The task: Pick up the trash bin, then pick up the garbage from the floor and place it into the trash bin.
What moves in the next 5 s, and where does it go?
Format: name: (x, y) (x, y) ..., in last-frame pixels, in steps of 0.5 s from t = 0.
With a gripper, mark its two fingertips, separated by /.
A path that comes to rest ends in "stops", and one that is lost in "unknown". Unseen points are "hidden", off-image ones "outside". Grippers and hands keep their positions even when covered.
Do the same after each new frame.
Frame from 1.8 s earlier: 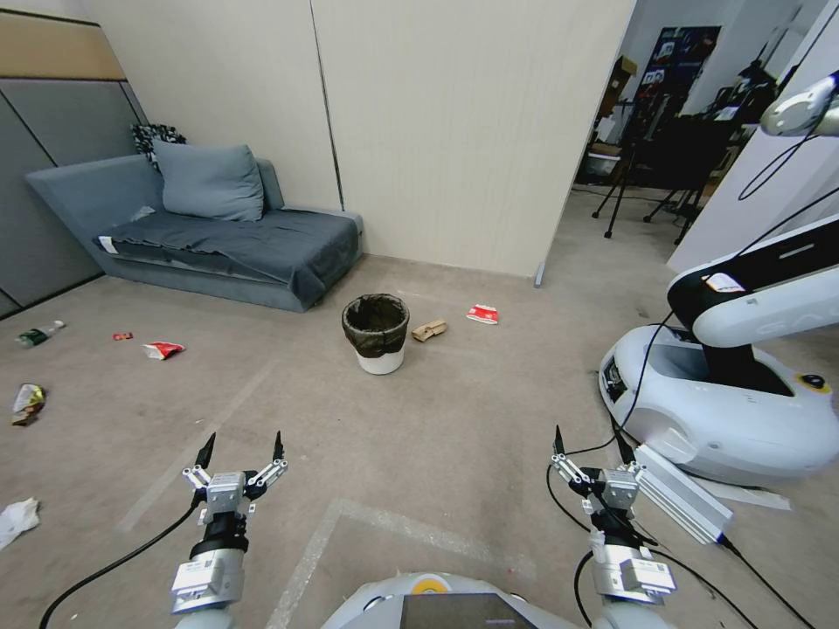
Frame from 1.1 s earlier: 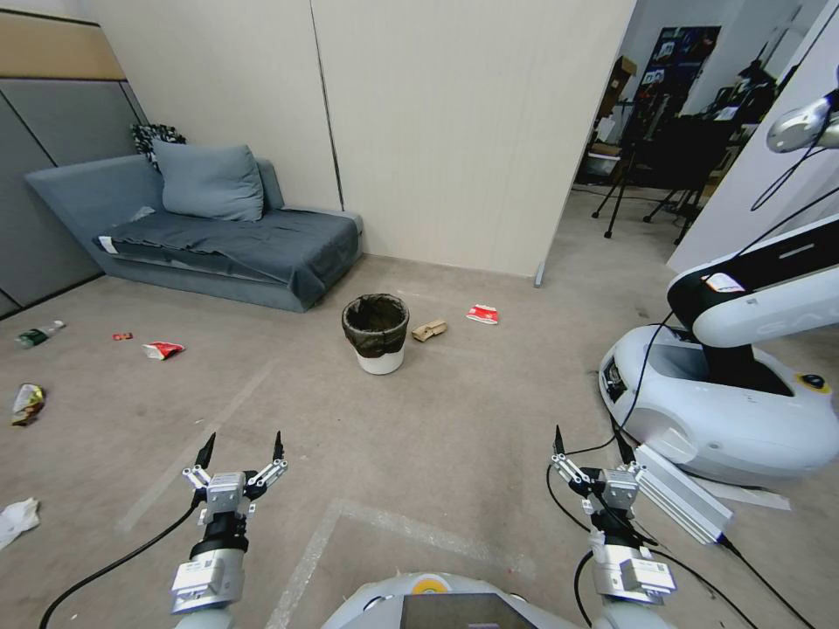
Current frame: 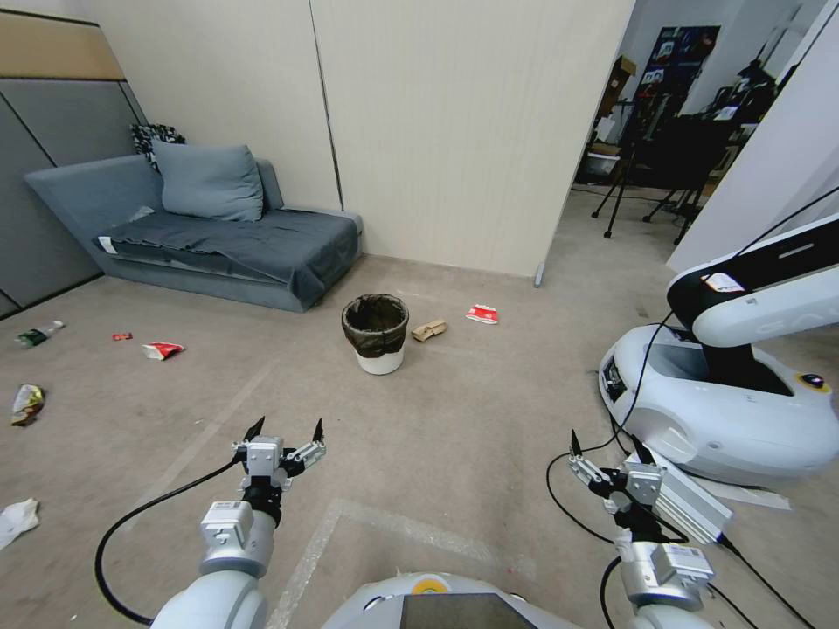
white trash bin with black liner: (376, 333) (376, 333) (376, 333) (374, 337) (372, 347) (370, 363) (368, 379) (365, 400) (361, 426) (354, 470) (352, 482)
crumpled brown paper bag: (429, 330) (429, 330) (429, 330) (427, 334) (429, 342) (430, 355) (432, 367) (434, 383) (435, 402) (438, 435) (439, 442)
flattened red paper cup: (482, 314) (482, 314) (482, 314) (482, 317) (485, 324) (489, 335) (493, 346) (498, 360) (503, 377) (513, 404) (514, 410)

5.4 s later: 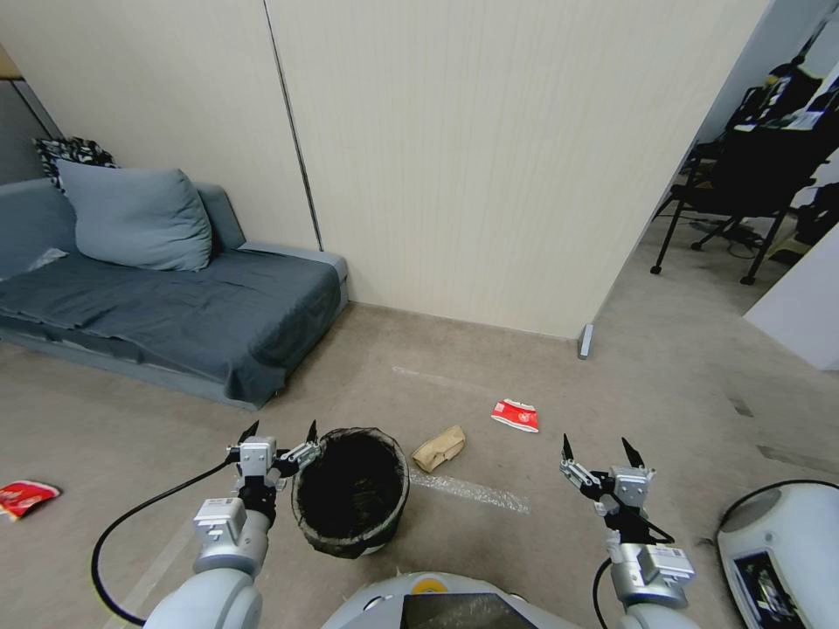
robot's left gripper: (262, 423)/(317, 422) (259, 446)/(313, 441) (265, 465)/(317, 460) (289, 461)/(337, 459) (288, 458)/(333, 455) (282, 469)/(326, 464) (279, 489)/(323, 482) (282, 493)/(325, 486) (285, 492)/(327, 485) (286, 492)/(328, 485) (298, 488)/(321, 484)

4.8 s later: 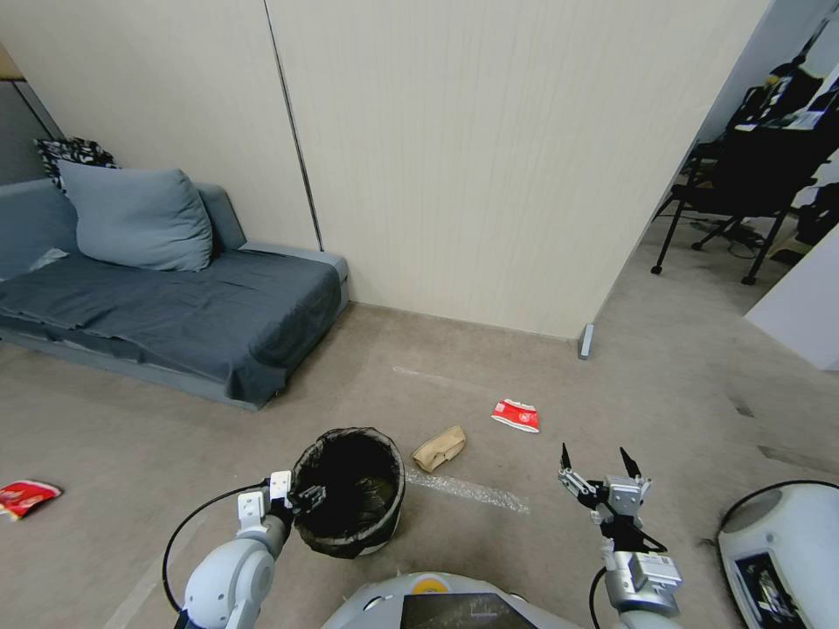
white trash bin with black liner: (347, 491) (348, 491) (353, 489) (356, 476) (356, 455) (340, 450) (331, 455) stops
robot's left gripper: (293, 490)/(325, 485) (305, 484)/(314, 483) (310, 481)/(312, 481) (314, 451)/(315, 450) (307, 432)/(308, 432) (293, 430)/(294, 430) (279, 436)/(281, 436) stops
robot's right gripper: (619, 451)/(561, 446) (619, 450)/(561, 446) (620, 449)/(562, 445) (626, 448)/(567, 442) (630, 447)/(571, 440) (610, 432)/(557, 426) (551, 403)/(514, 399) (492, 417)/(462, 410) (467, 443)/(441, 430) (465, 445)/(438, 432) (464, 454)/(438, 440)

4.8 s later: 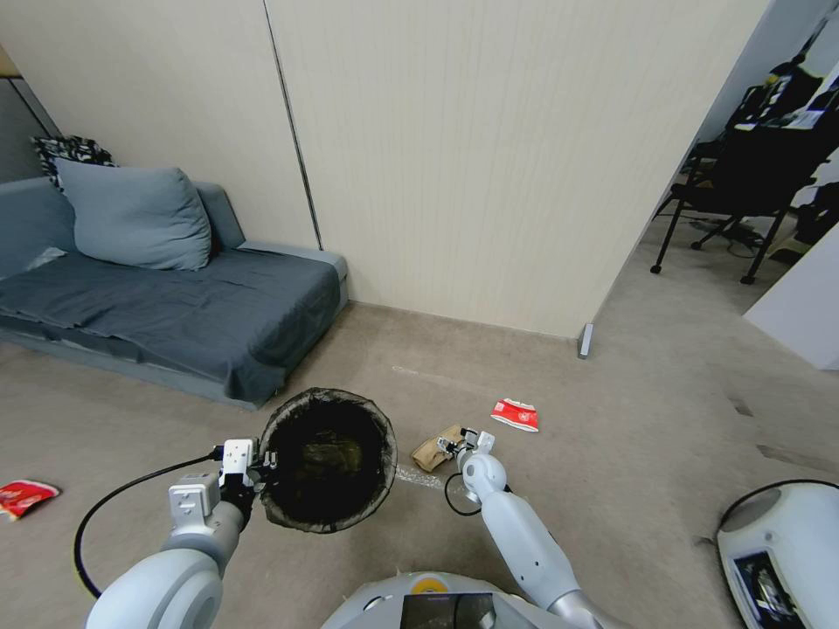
white trash bin with black liner: (328, 460) (329, 462) (330, 464) (330, 465) (331, 464) (335, 467) (339, 470) (340, 474) (342, 470) (343, 462) (344, 456)
crumpled brown paper bag: (439, 448) (439, 449) (439, 450) (440, 450) (446, 433) (462, 361) (434, 326) (366, 370) (334, 409) (334, 427) (340, 443)
robot's left gripper: (277, 440)/(278, 440) (278, 442)/(279, 442) (279, 444)/(280, 444) (279, 444)/(280, 444) (280, 442)/(281, 442) (286, 444)/(287, 444) (289, 446)/(291, 446) (293, 447)/(294, 447) (295, 447)/(296, 447) (296, 439)/(297, 439) (297, 433)/(298, 433)
robot's right gripper: (465, 452)/(438, 438) (462, 458)/(436, 444) (457, 457)/(437, 447) (446, 455)/(437, 450) (449, 434)/(448, 434) (467, 350)/(466, 350) (435, 316)/(434, 317) (354, 378)/(353, 378) (326, 423)/(324, 424) (343, 425)/(331, 435) (358, 415)/(324, 445)

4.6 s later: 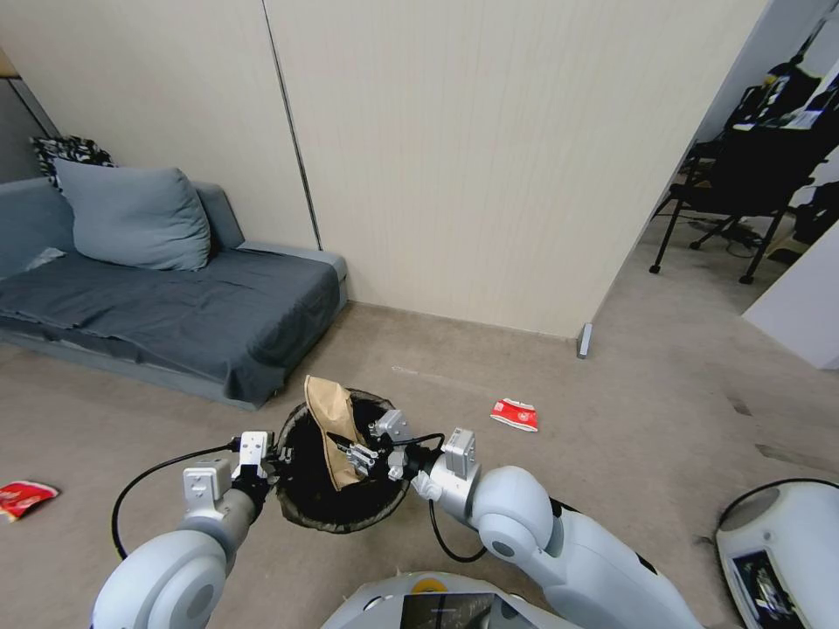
white trash bin with black liner: (343, 460) (345, 455) (346, 450) (346, 446) (346, 442) (346, 438) (347, 438) (349, 440) (349, 440) (345, 438) (342, 440)
crumpled brown paper bag: (334, 431) (341, 446) (347, 461) (350, 464) (350, 459) (350, 454) (351, 453) (351, 455) (351, 455) (347, 452) (345, 455)
flattened red paper cup: (515, 415) hidden hidden hidden hidden (478, 404) (459, 401) (427, 397) (426, 400) (427, 422) (427, 430)
robot's left gripper: (296, 438)/(297, 438) (297, 433)/(298, 433) (298, 429)/(299, 429) (296, 429)/(297, 429) (293, 422)/(294, 422) stops
robot's right gripper: (345, 423)/(329, 437) (362, 412)/(324, 445) (396, 369)/(353, 400) (516, 334)/(469, 346) (593, 365)/(540, 366) (606, 384)/(550, 383) (599, 387)/(544, 384) (601, 385)/(546, 382) (599, 387)/(544, 383) (592, 389)/(538, 386) (587, 391)/(534, 388)

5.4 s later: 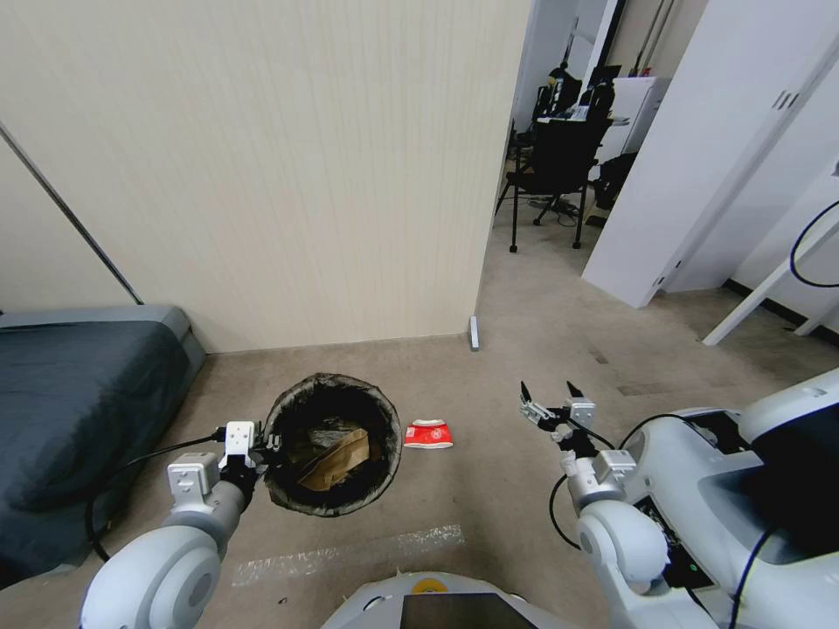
white trash bin with black liner: (332, 444) (325, 474) stops
crumpled brown paper bag: (336, 460) (328, 491) stops
robot's left gripper: (282, 422)/(284, 422) (275, 453)/(276, 453) (272, 455)/(273, 455) (273, 457)/(274, 457) (273, 458)/(274, 458) (273, 457)/(274, 457) (274, 457)/(275, 457) stops
robot's right gripper: (569, 384)/(522, 384) (519, 397)/(487, 406) (487, 413)/(462, 428) (457, 417)/(434, 435) (451, 407)/(430, 426) (449, 410)/(430, 430) (447, 414)/(429, 434) (445, 414)/(428, 434) (445, 412)/(428, 432) (437, 415)/(427, 426) (433, 419)/(433, 419)

